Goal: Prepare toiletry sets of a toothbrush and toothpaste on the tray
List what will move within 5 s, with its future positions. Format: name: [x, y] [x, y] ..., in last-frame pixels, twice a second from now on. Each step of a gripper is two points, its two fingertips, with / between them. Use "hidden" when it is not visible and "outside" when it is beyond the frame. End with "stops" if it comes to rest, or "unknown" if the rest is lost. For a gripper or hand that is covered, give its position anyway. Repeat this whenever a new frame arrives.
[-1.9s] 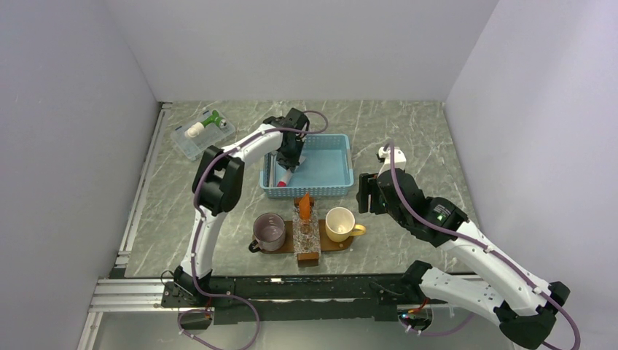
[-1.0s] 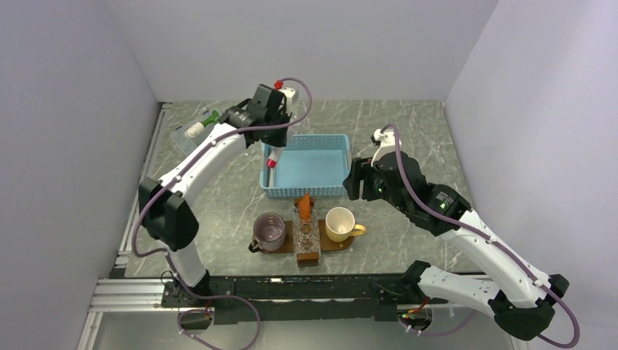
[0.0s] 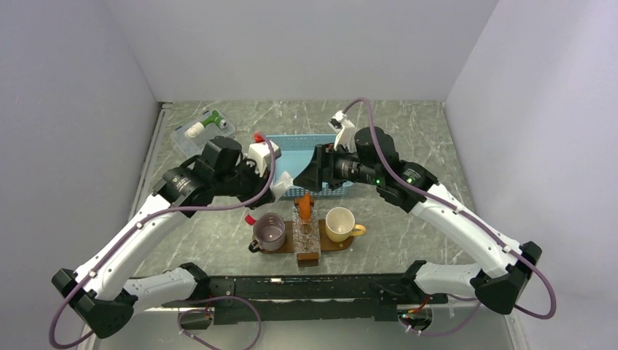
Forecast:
white toothpaste tube with red cap: [270, 196] [264, 209] [264, 216] [264, 218] [271, 223] [283, 218] [287, 223] [283, 231] stops
robot's left gripper: [273, 197]/[274, 198] [268, 208]/[269, 209] [271, 213]/[272, 215] [271, 214]/[272, 215] [267, 207]/[276, 221] [261, 200]/[276, 220] [273, 207]/[283, 232] [288, 221]/[290, 238] [289, 228]/[290, 235] [285, 227]/[286, 248] [287, 240]/[287, 244]
robot's right gripper: [294, 180]/[309, 176] [276, 195]/[287, 193] [272, 200]/[279, 199] [274, 201]/[278, 201] [277, 205]/[280, 204] [286, 203]/[288, 203] [289, 207]/[290, 206] [284, 215]/[285, 213] stops

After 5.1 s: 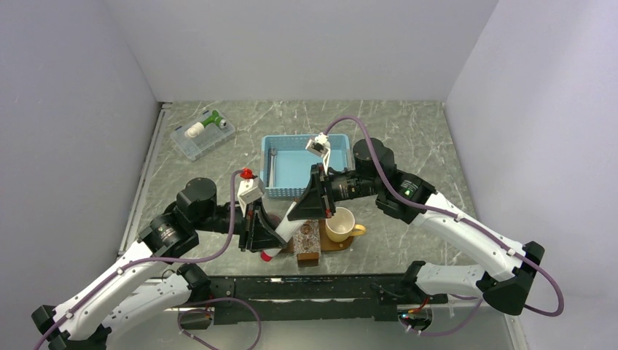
white toothpaste tube with red cap: [284, 232] [284, 234] [282, 237] [280, 243] [284, 245] [296, 237] [309, 226] [311, 220] [307, 212] [301, 195] [298, 167]
robot's left gripper: [287, 241]/[287, 243] [285, 244]/[285, 247] [282, 248]/[282, 251] [279, 253]/[279, 256] [281, 238]/[281, 258] [266, 217]/[275, 238] [238, 201]/[259, 222] [228, 202]/[252, 219] stops
robot's right gripper: [288, 216]/[288, 214] [290, 222]/[291, 217] [291, 228]/[292, 224] [289, 233]/[289, 231] [287, 235]/[287, 234] [298, 229]/[298, 228] [316, 217]/[317, 216] [313, 216]/[314, 215] [311, 213]/[311, 213] [306, 197]/[306, 197] [299, 164]/[299, 163]

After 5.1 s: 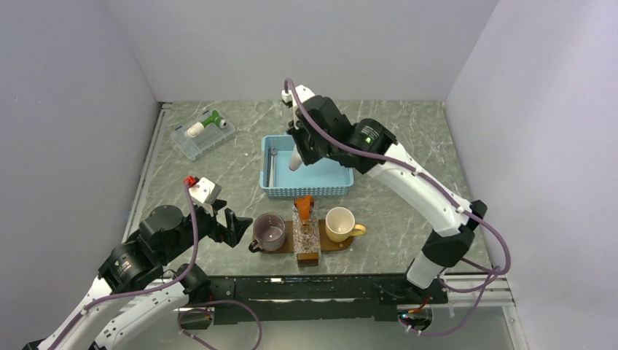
white toothpaste tube with red cap: [297, 158] [293, 158] [298, 156] [304, 165] [303, 168] [303, 172] stops
robot's left gripper: [226, 202]/[252, 218] [226, 202]/[251, 218] [226, 202]/[251, 218] [227, 202]/[252, 218] [229, 202]/[254, 218] [233, 202]/[259, 216] [250, 177]/[279, 187] [267, 164]/[294, 170] [273, 158]/[296, 161] [270, 158]/[288, 161] [270, 164]/[287, 166]
robot's right gripper: [300, 150]/[301, 150] [293, 148]/[294, 148] [300, 146]/[300, 146] [308, 159]/[308, 159] [308, 157]/[316, 162] [321, 154]/[334, 158] [341, 145]/[356, 148] [363, 157]/[378, 158] [360, 169]/[373, 170] [357, 174]/[369, 174] [356, 176]/[368, 176]

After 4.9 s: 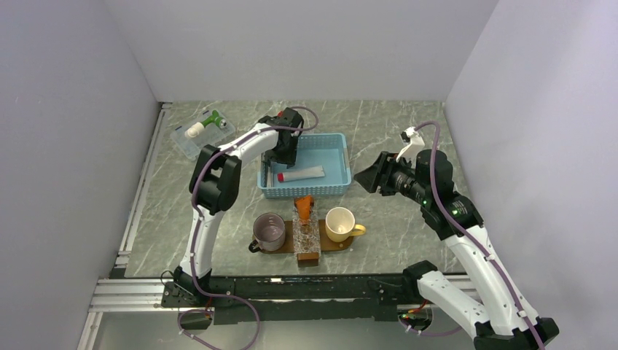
robot's left gripper: [270, 164]/[286, 167] [273, 165]/[287, 167] [281, 165]/[289, 166] [285, 165]/[286, 165] [286, 165]/[286, 165] [285, 161]/[287, 162] [280, 159]/[290, 160] [281, 163]/[290, 165] stops

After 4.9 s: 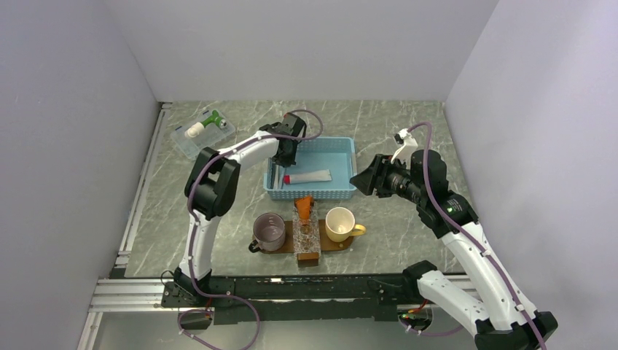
light blue toothbrush: [277, 170] [277, 168] [270, 179] [264, 202] [263, 231] [263, 236] [263, 237] [262, 237] [273, 231] [293, 218] [308, 209]
robot's left gripper: [286, 165]/[286, 165] [284, 148]/[284, 148] [282, 143]/[282, 143] [277, 184]/[277, 184] [272, 225]/[272, 225] [272, 229]/[272, 229] [272, 230]/[272, 230] [272, 229]/[272, 229] [268, 212]/[273, 234] [242, 193]/[262, 215] [231, 193]/[255, 209]
robot's right gripper: [351, 179]/[363, 179] [350, 179]/[362, 179] [339, 177]/[350, 175] [305, 196]/[312, 186] [293, 206]/[296, 192] [282, 228]/[282, 213] [278, 224]/[278, 210] [276, 221]/[277, 216] [278, 215]/[279, 214] [299, 195]/[299, 195] [313, 198]/[314, 197]

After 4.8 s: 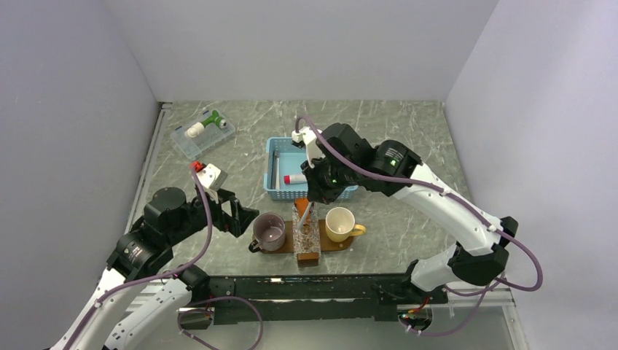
robot's left gripper: [235, 194]/[258, 211] [228, 193]/[253, 208] [223, 192]/[249, 206] [214, 194]/[242, 205] [209, 194]/[239, 204] [207, 194]/[236, 203] stops
robot's right gripper: [311, 197]/[311, 196] [312, 196]/[313, 196] [309, 198]/[310, 197] [305, 201]/[306, 201] [298, 203]/[299, 203] stops

